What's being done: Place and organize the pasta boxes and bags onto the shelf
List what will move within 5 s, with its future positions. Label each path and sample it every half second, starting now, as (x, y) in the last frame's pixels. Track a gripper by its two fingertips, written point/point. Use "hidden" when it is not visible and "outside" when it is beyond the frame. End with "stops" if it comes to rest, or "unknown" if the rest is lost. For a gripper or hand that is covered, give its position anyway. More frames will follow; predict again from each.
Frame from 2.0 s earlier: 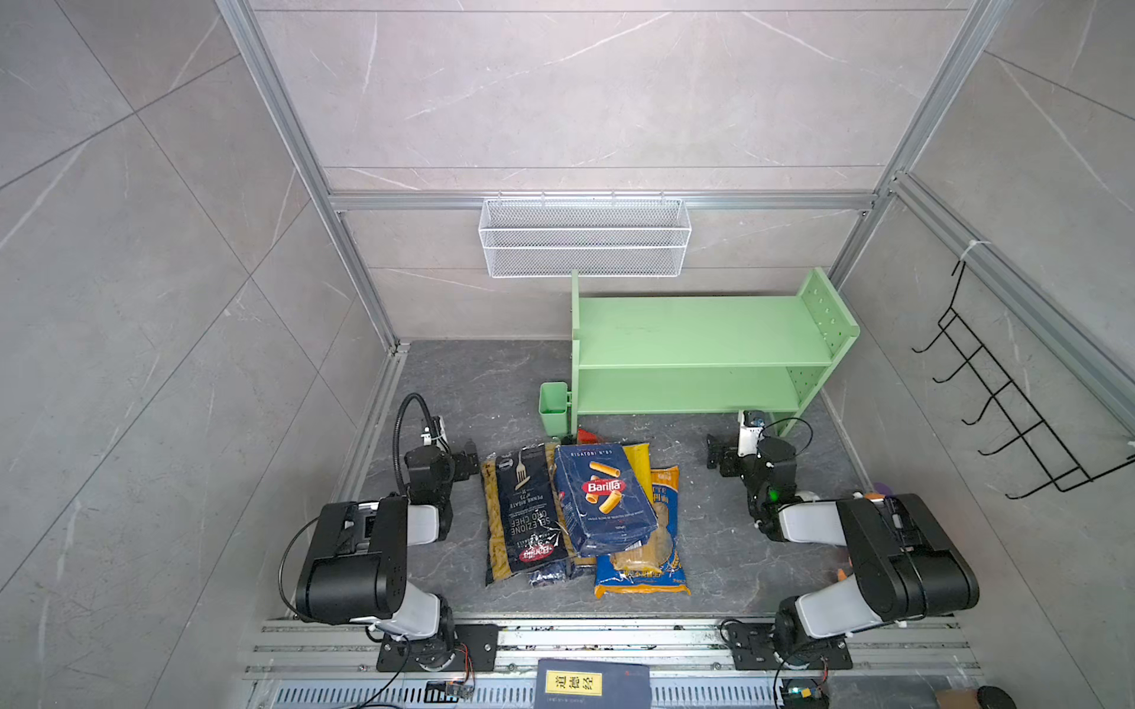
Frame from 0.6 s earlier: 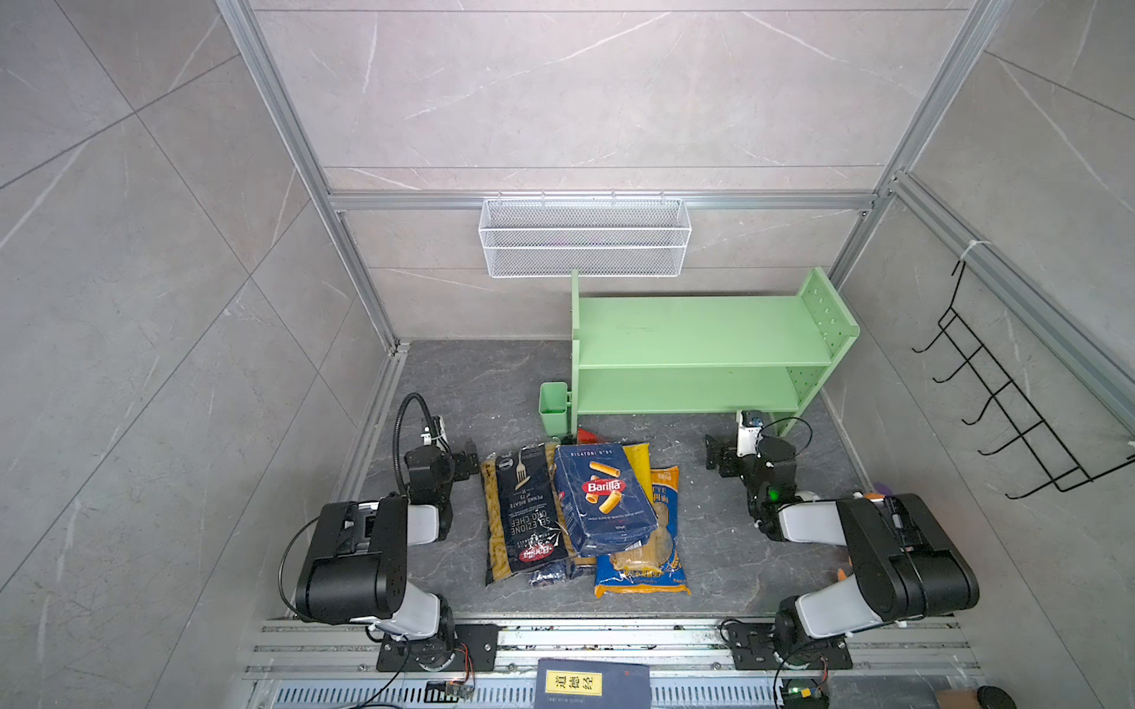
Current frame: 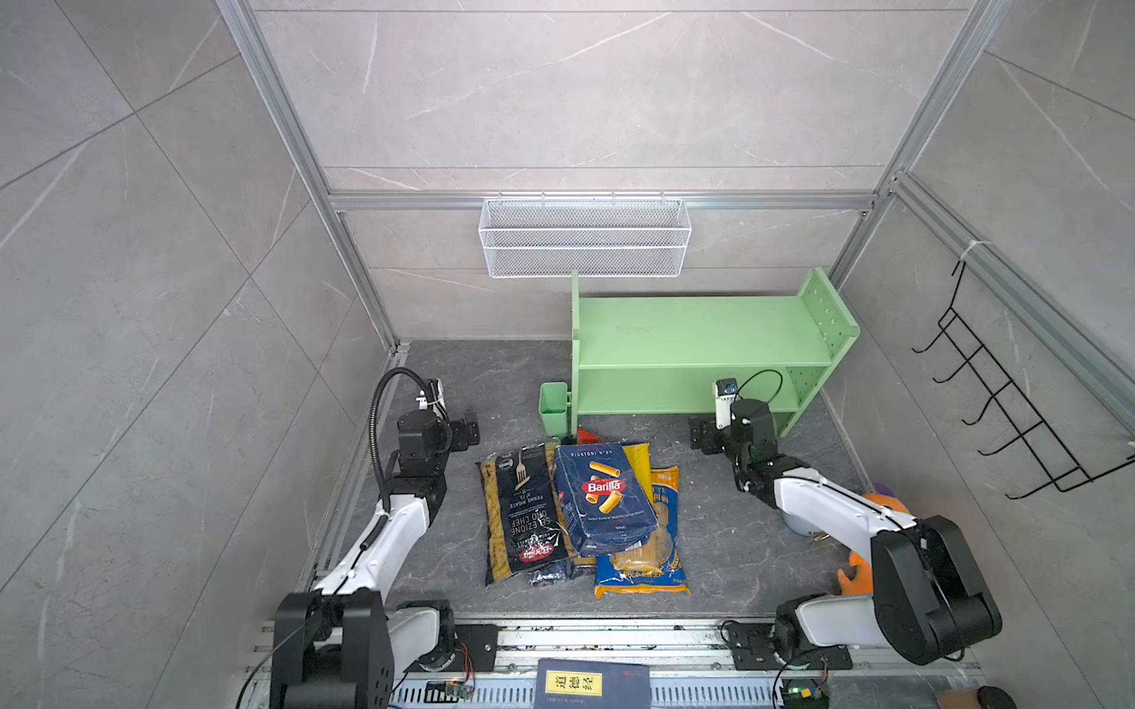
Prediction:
blue Barilla pasta box: (605, 498) (605, 498) (605, 498) (605, 498) (605, 497) (610, 495) (617, 492) (625, 489) (632, 487) (637, 486) (641, 486)
left gripper: (477, 422)/(479, 441) (507, 455)/(507, 474) (566, 481)/(563, 500) (563, 466)/(563, 488) (563, 460)/(565, 483) (573, 460)/(574, 483) (583, 457)/(583, 480) (592, 456)/(592, 478) (603, 455)/(603, 476) stops
right gripper: (690, 422)/(690, 447) (688, 447)/(688, 473) (691, 495)/(694, 517) (674, 496)/(679, 515) (649, 492)/(657, 511) (636, 495)/(646, 514) (637, 498)/(647, 515) (643, 500)/(651, 515) (648, 503)/(655, 515) (652, 502)/(659, 514) (659, 505)/(664, 515)

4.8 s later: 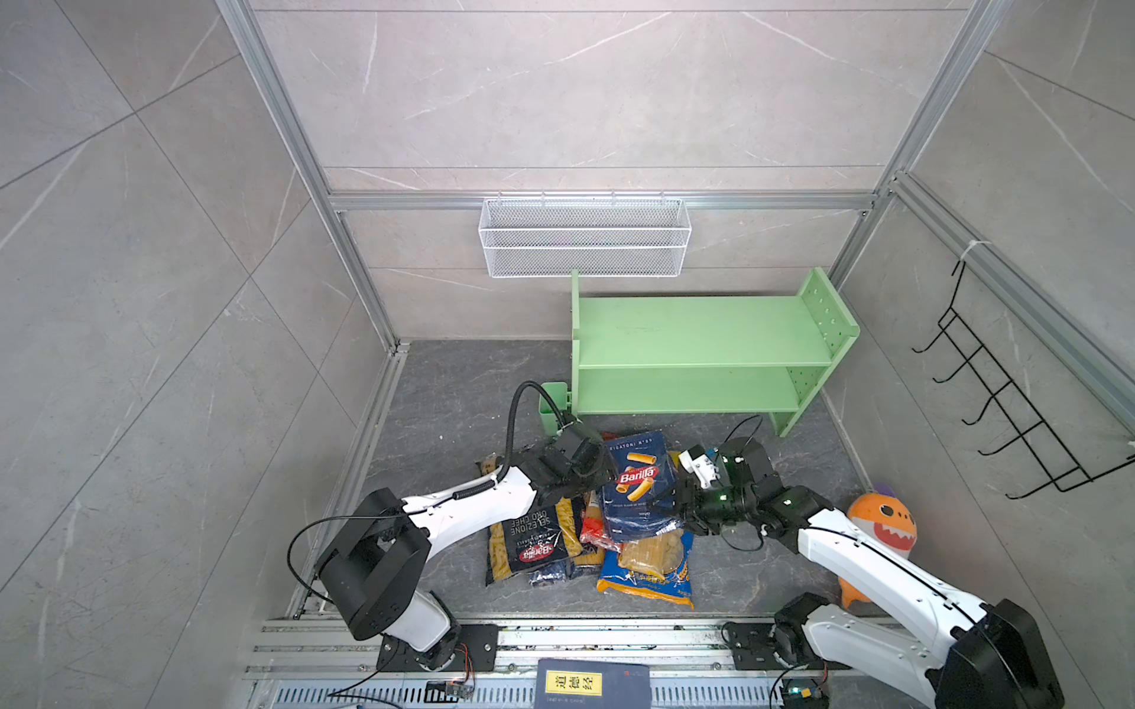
blue Barilla pasta box: (638, 486) (645, 486) (649, 473) (648, 448) (641, 429) (641, 423) (642, 418) (638, 404) (631, 384) (622, 372) (611, 366)
left gripper: (615, 457)/(614, 479) (598, 454)/(597, 475) (569, 449)/(571, 471) (535, 441)/(541, 465) (518, 436)/(525, 460) (519, 429)/(527, 454) (522, 418)/(529, 442) (519, 408)/(524, 429) (508, 402)/(513, 422) (495, 396)/(502, 416) (489, 394)/(496, 413)
right gripper: (656, 503)/(661, 514) (661, 506)/(667, 517) (665, 496)/(670, 507) (660, 473)/(665, 484) (652, 454)/(657, 465) (651, 447)/(657, 458) (652, 441)/(657, 452) (647, 427)/(652, 438) (640, 407)/(645, 417) (631, 394)/(636, 405) (623, 383)/(628, 396)

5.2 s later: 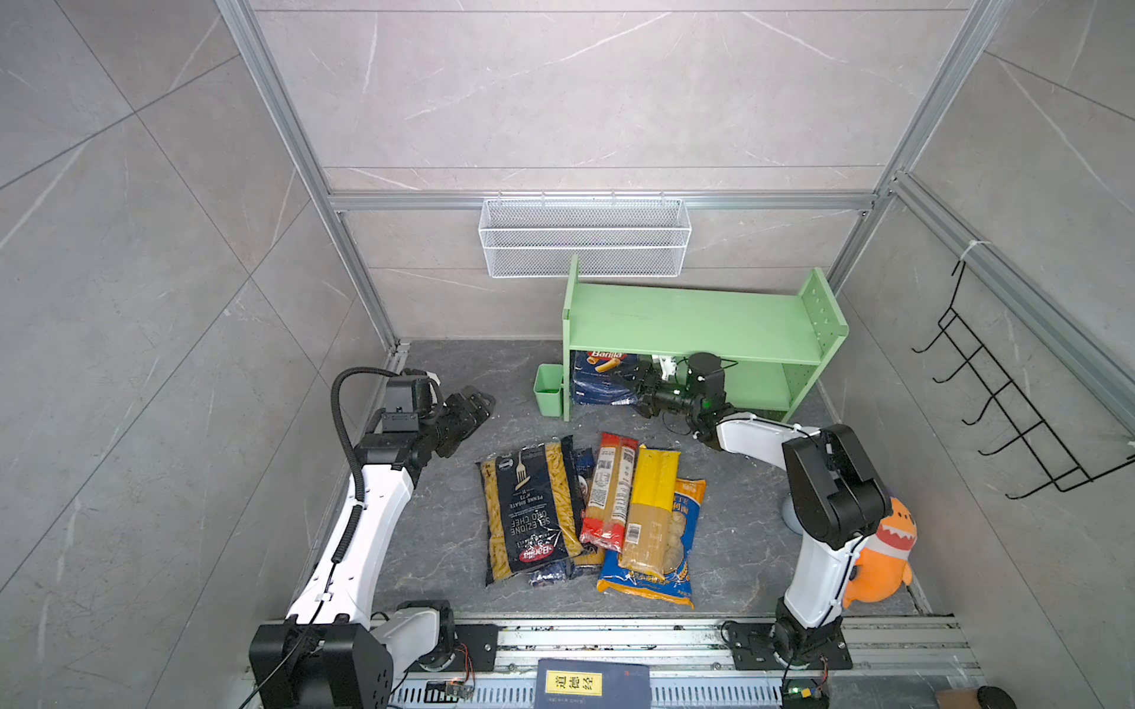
left gripper: (486, 393)/(493, 411) (489, 398)/(495, 415) (491, 410)/(495, 427) (501, 444)/(504, 463) (547, 482)/(546, 503) (593, 497)/(590, 518) (618, 490)/(615, 513) (623, 480)/(621, 503) (606, 476)/(604, 499) (595, 471)/(593, 494) (587, 468)/(585, 491)
right gripper: (619, 378)/(624, 392) (622, 383)/(630, 407) (630, 403)/(637, 424) (631, 447)/(640, 466) (641, 499)/(650, 513) (652, 524)/(663, 535) (659, 535)/(671, 546) (657, 538)/(669, 551) (639, 528)/(652, 541) (626, 527)/(638, 541) (619, 536)/(632, 552)

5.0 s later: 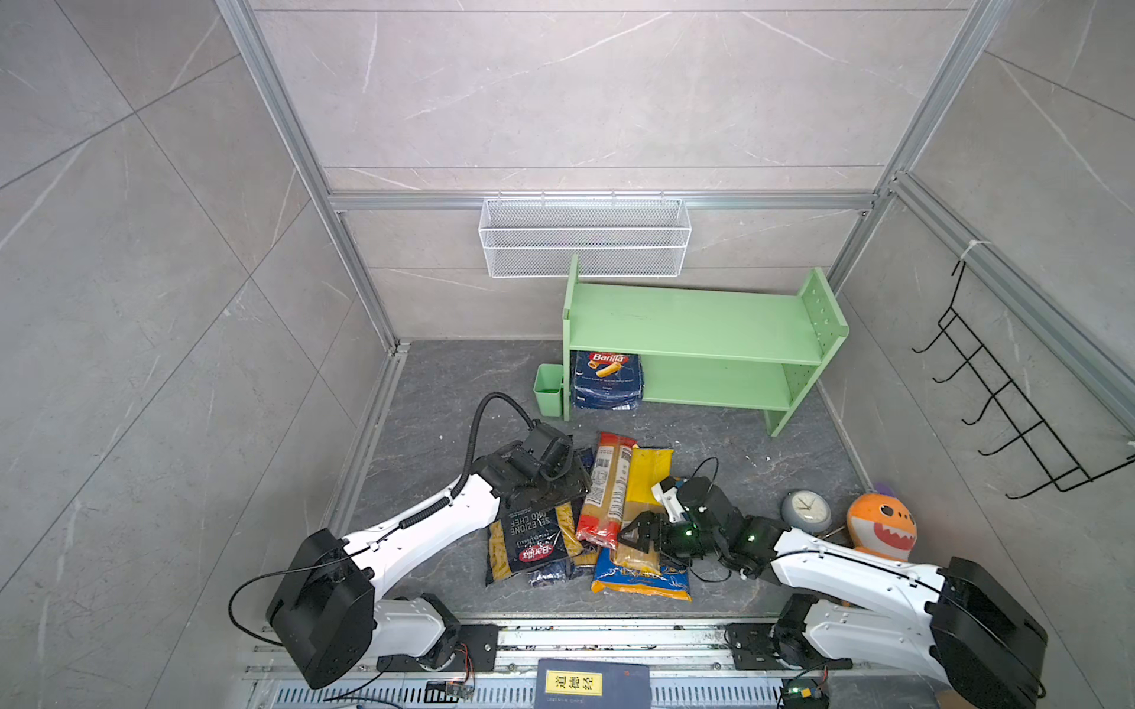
yellow spaghetti bag: (644, 509) (644, 509) (645, 510) (645, 510) (645, 510) (644, 510) (654, 512) (665, 500) (676, 484) (678, 454) (680, 429)
left gripper: (587, 468)/(585, 491) (587, 468)/(585, 491) (584, 470)/(582, 493) (584, 470)/(582, 493) (582, 468)/(582, 491) (577, 467)/(579, 490) (576, 462)/(580, 485) (578, 449)/(582, 470) (580, 434)/(585, 452) (576, 422)/(581, 438) (574, 411)/(578, 427)
right gripper: (619, 535)/(631, 551) (621, 544)/(633, 560) (624, 548)/(637, 565) (622, 550)/(635, 568) (626, 546)/(639, 566) (624, 546)/(636, 565) (641, 553)/(652, 570) (655, 545)/(665, 561) (667, 534)/(676, 548) (668, 494)/(676, 507) (672, 460)/(678, 472)

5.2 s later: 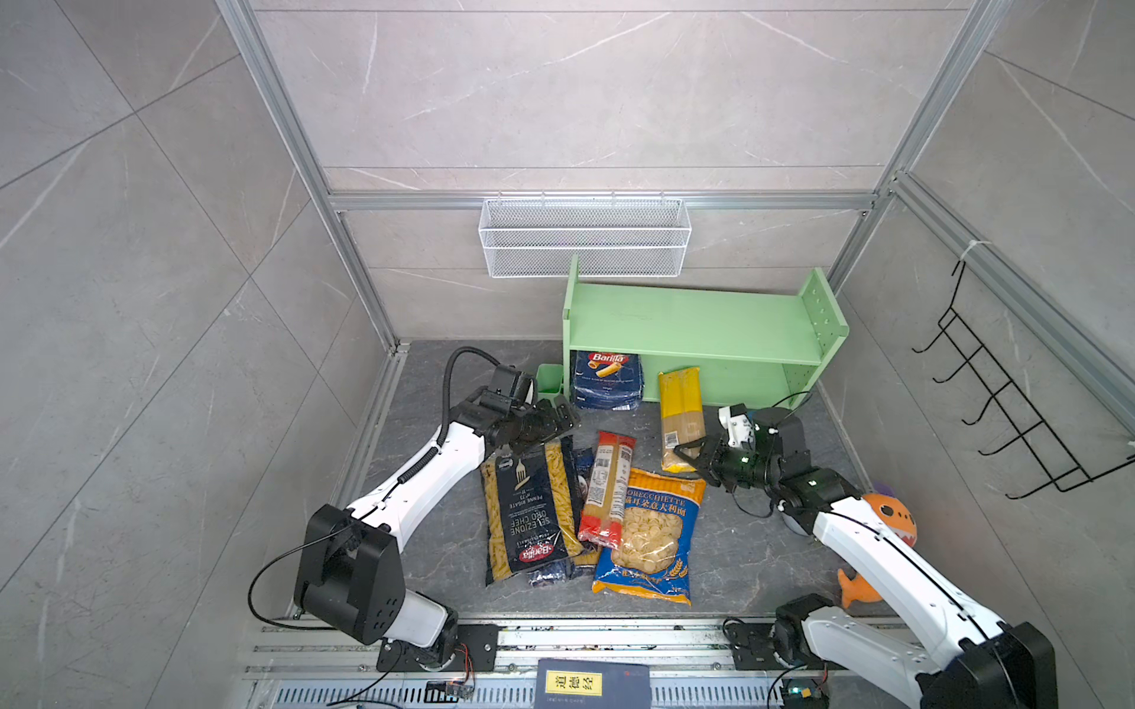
yellow spaghetti bag: (681, 420) (675, 399) (669, 385) stops
left gripper: (573, 408)/(576, 424) (560, 400)/(563, 416) (550, 397)/(554, 413) (546, 398)/(551, 414) (544, 402)/(550, 419) (543, 413)/(548, 432) (534, 432)/(541, 456) (518, 466)/(521, 489) (514, 474)/(518, 497) stops
right gripper: (674, 448)/(679, 459) (667, 426)/(673, 435) (663, 408)/(668, 417) (657, 397)/(663, 408) (653, 394)/(664, 412) (660, 411)/(674, 432) (660, 454)/(674, 475) (605, 514)/(619, 526) (594, 516)/(607, 530) (583, 518)/(595, 534) (581, 518)/(593, 536)

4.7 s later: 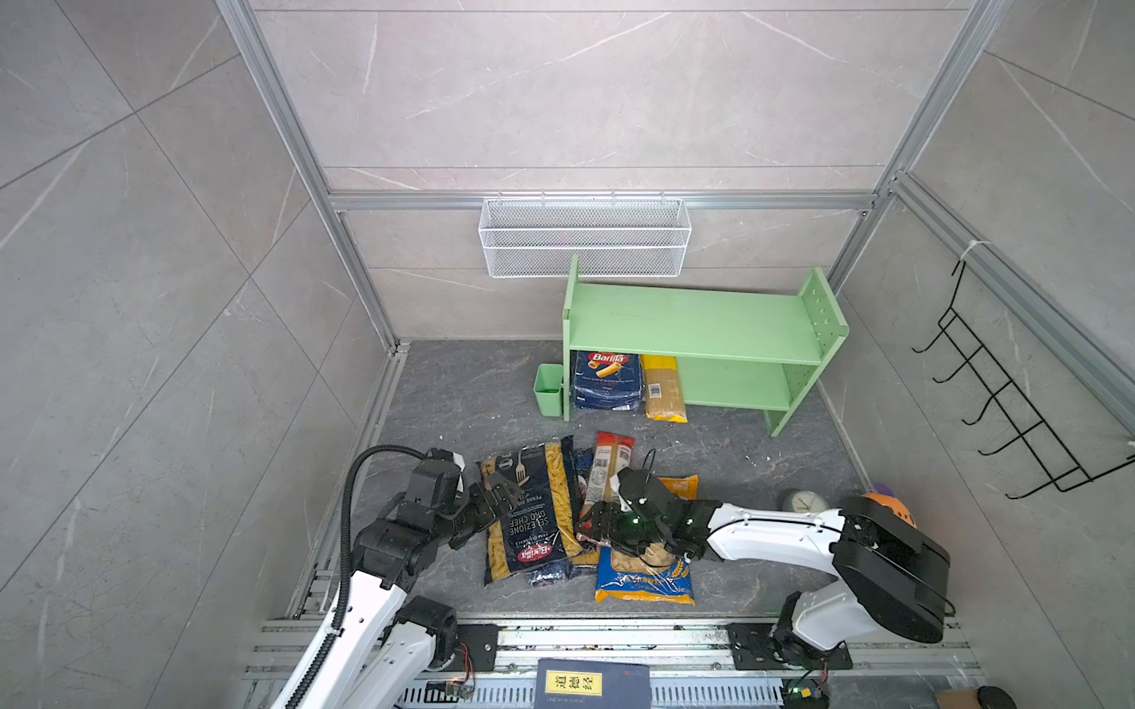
red spaghetti bag: (607, 489) (605, 486) (610, 487) (611, 485) (612, 483) (613, 490) (613, 494) (611, 492) (610, 491) (628, 509) (653, 518)
left gripper: (509, 484)/(514, 507) (516, 468)/(520, 491) (519, 460)/(523, 483) (521, 452)/(526, 475) (524, 445)/(530, 468) (529, 437)/(536, 460) (535, 430)/(541, 453) (539, 426)/(544, 448) stops
right gripper: (578, 519)/(591, 535) (584, 518)/(594, 537) (597, 518)/(607, 537) (602, 518)/(612, 537) (608, 519)/(617, 538) (614, 523)/(624, 544) (611, 524)/(623, 546) (601, 519)/(613, 542) (600, 521)/(610, 539) (622, 535)/(631, 551) (652, 549)/(661, 564)

